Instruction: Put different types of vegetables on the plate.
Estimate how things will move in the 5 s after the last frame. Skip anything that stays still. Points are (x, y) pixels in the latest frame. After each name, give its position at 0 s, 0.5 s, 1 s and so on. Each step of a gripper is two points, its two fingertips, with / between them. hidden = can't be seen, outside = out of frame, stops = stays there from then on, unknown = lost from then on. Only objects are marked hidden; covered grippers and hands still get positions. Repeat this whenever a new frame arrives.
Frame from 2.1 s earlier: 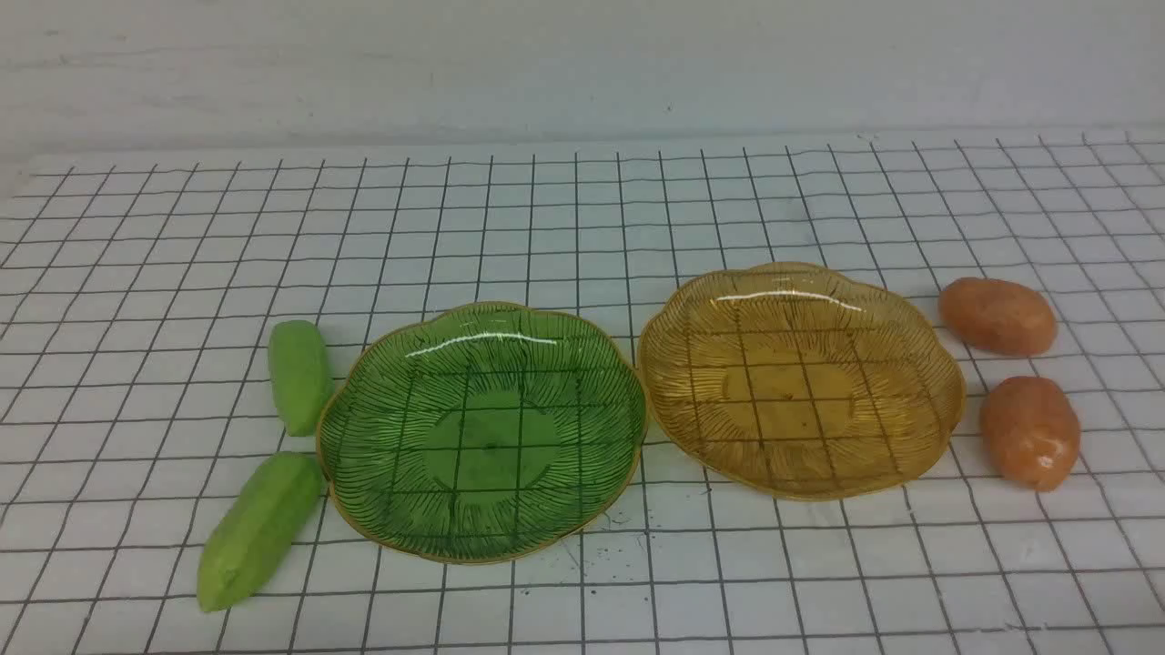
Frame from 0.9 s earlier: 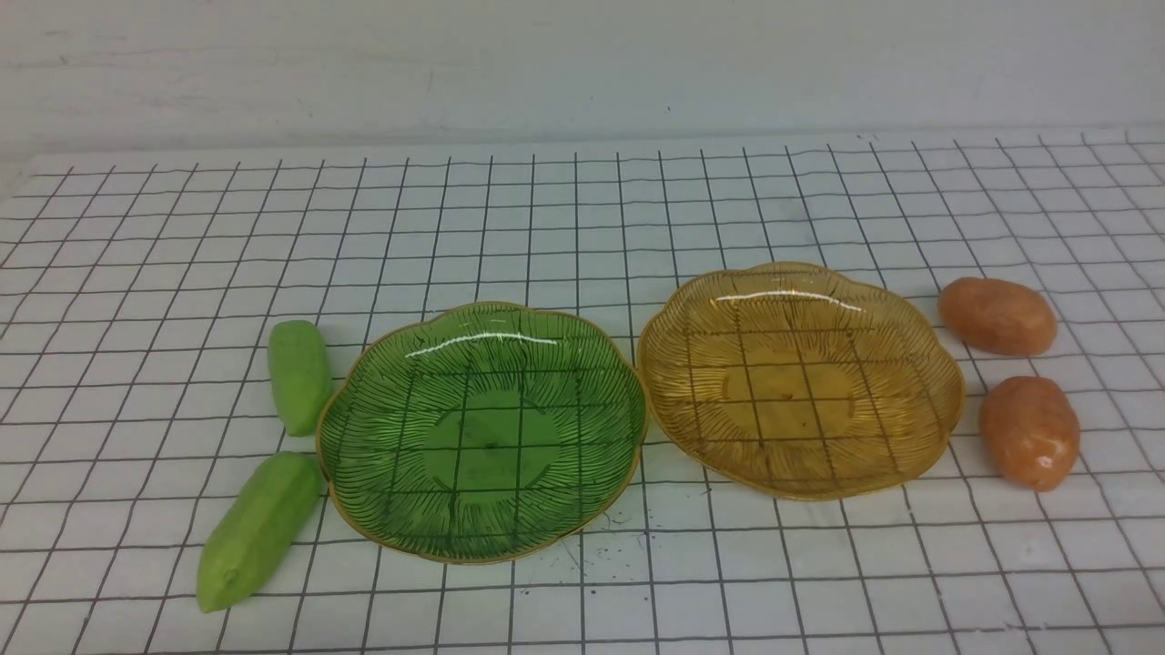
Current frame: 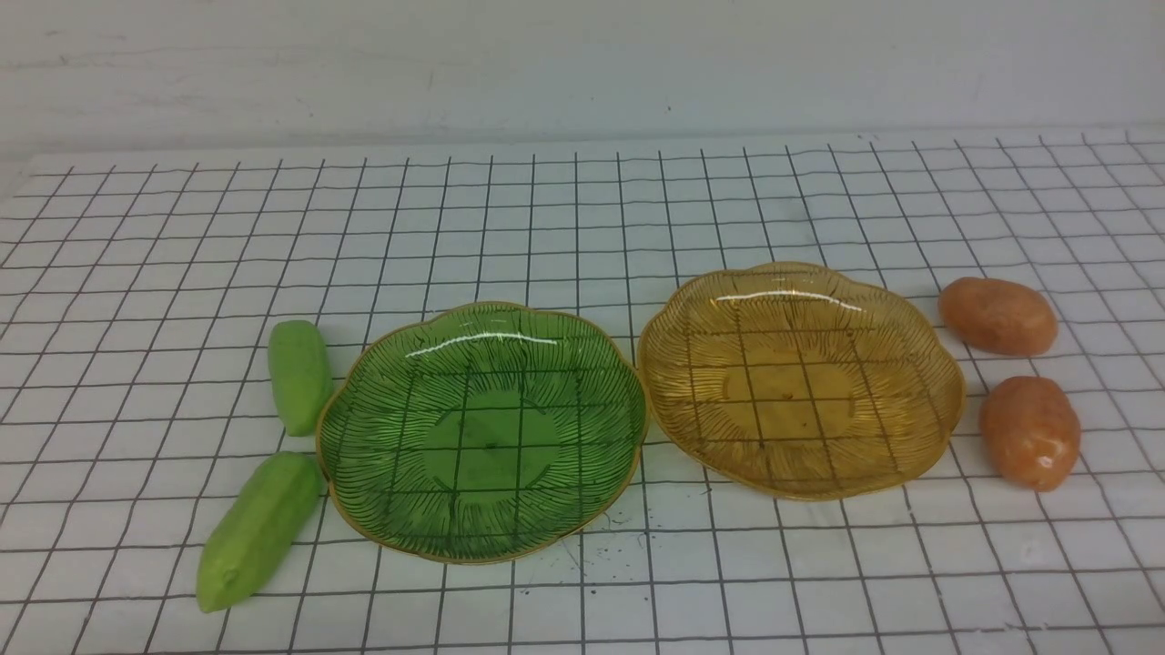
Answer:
brown potato: (1030, 431) (1030, 431) (1030, 431) (1030, 431) (1030, 431) (1041, 435) (1057, 435) (993, 307) (900, 355) (895, 395) (892, 398)
robot's left gripper: outside (176, 629)/(176, 629) (217, 583)/(217, 583) outside outside outside stops
robot's right gripper: outside outside outside outside (1090, 423)/(1144, 428) (1004, 379)/(1107, 386) (1012, 432)/(1092, 428) (964, 276)/(1043, 282) (821, 368)/(901, 360) (906, 286)/(999, 260) (1033, 328)/(1059, 323)

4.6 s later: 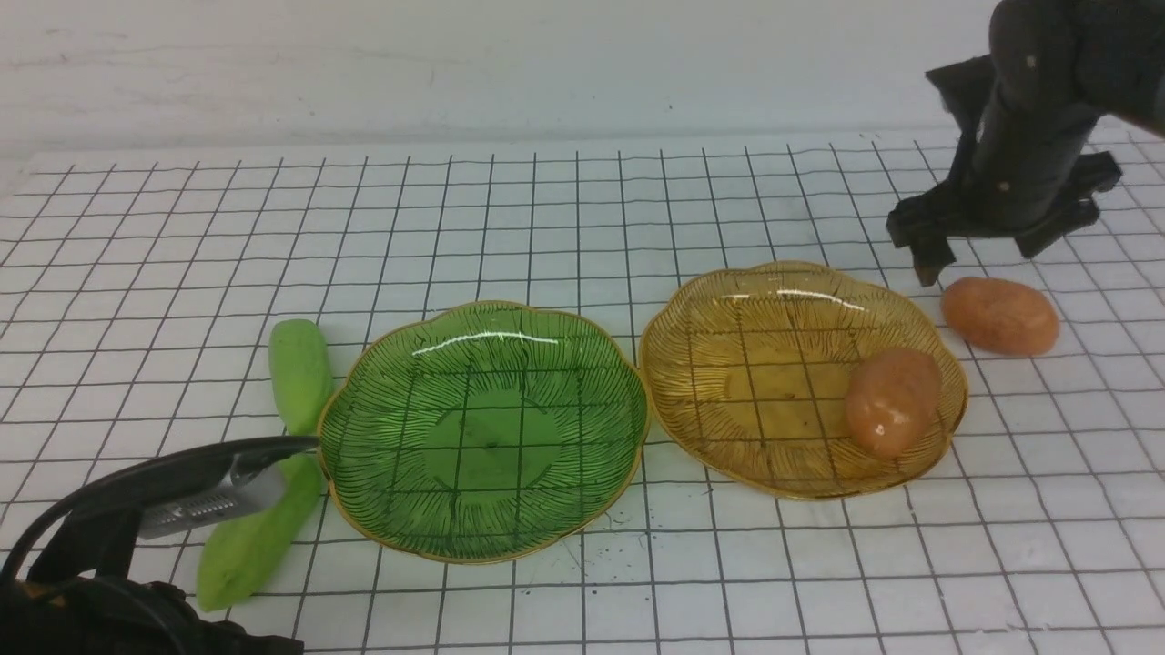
brown potato: (997, 317) (997, 317) (997, 317) (1004, 318) (1032, 290) (932, 256) (837, 294) (799, 372) (789, 385) (785, 382) (778, 384)
robot's left gripper: outside outside outside outside outside outside outside outside (172, 508)/(241, 497) (195, 535)/(278, 536) (222, 582)/(298, 587)
robot's right gripper: (924, 277)/(1016, 250) (1046, 330)/(1056, 327) (1031, 312)/(1057, 304) (969, 304)/(1047, 285) (969, 324)/(1032, 308) (877, 172)/(940, 181) (767, 321)/(829, 303) (780, 270)/(861, 249) (1062, 392)/(1075, 387) outside outside

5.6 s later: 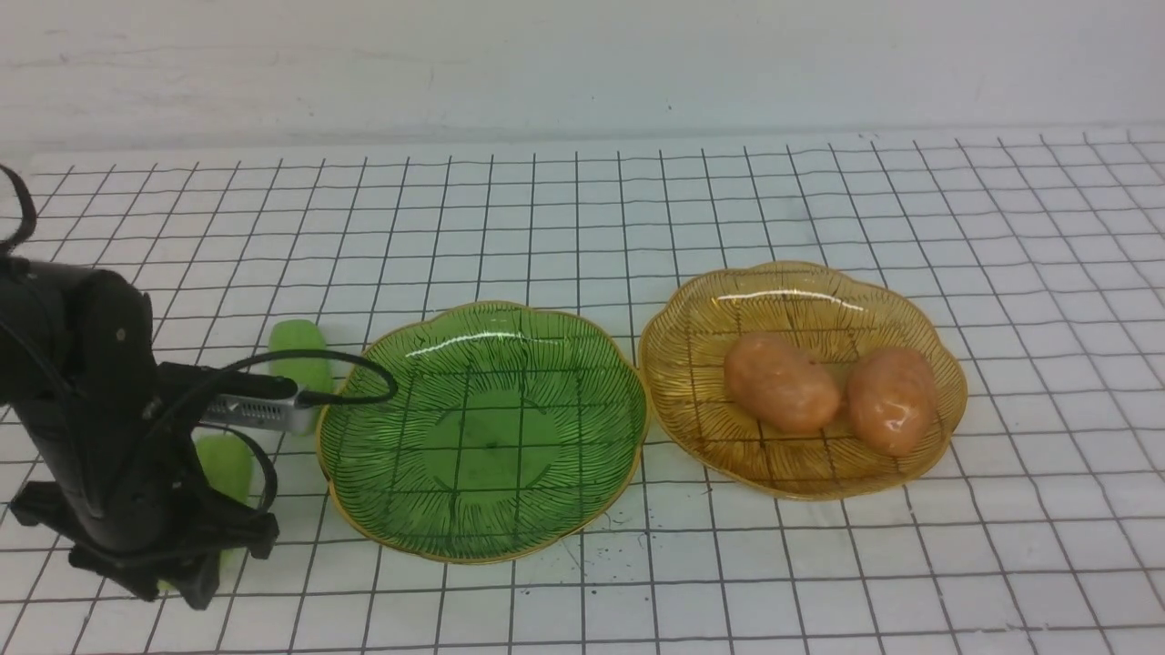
green cucumber: (202, 515) (298, 347) (478, 395) (498, 435) (507, 432) stops
green cucumber: (298, 377) (298, 377) (298, 377) (298, 377) (298, 377) (299, 371) (300, 365) (300, 359) (348, 375) (418, 443) (429, 468)
robot's left gripper: (160, 590)/(198, 595) (290, 390)/(329, 391) (473, 458)/(516, 461) (413, 365)/(493, 374) (232, 355)/(283, 333) (292, 335)/(331, 318) (284, 355)/(354, 334) (292, 362)/(338, 347) (333, 370)/(385, 366) (411, 424)/(467, 423) (404, 405)/(480, 401)

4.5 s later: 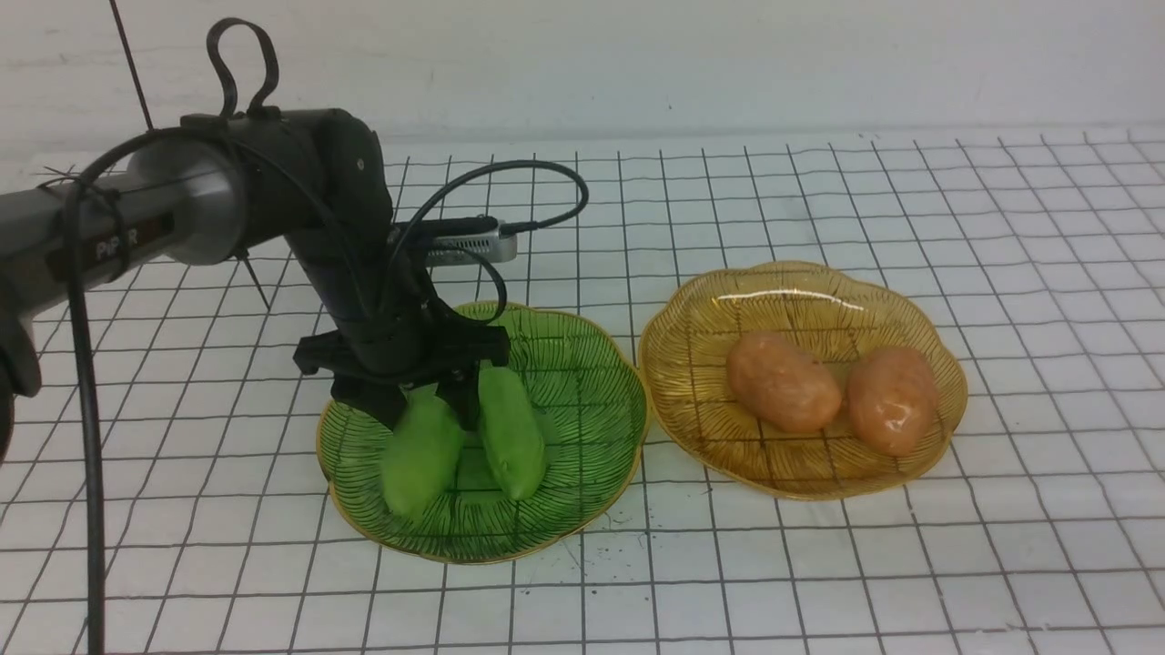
robot's left gripper: (411, 424)/(470, 423) (405, 400)/(481, 397) (411, 390)/(486, 392) (415, 389)/(427, 392) (411, 379)/(411, 379) (399, 333)/(399, 333) (277, 157)/(277, 157) (43, 397)/(43, 397) (19, 515)/(19, 515) (95, 609)/(95, 609) (77, 645)/(77, 645)

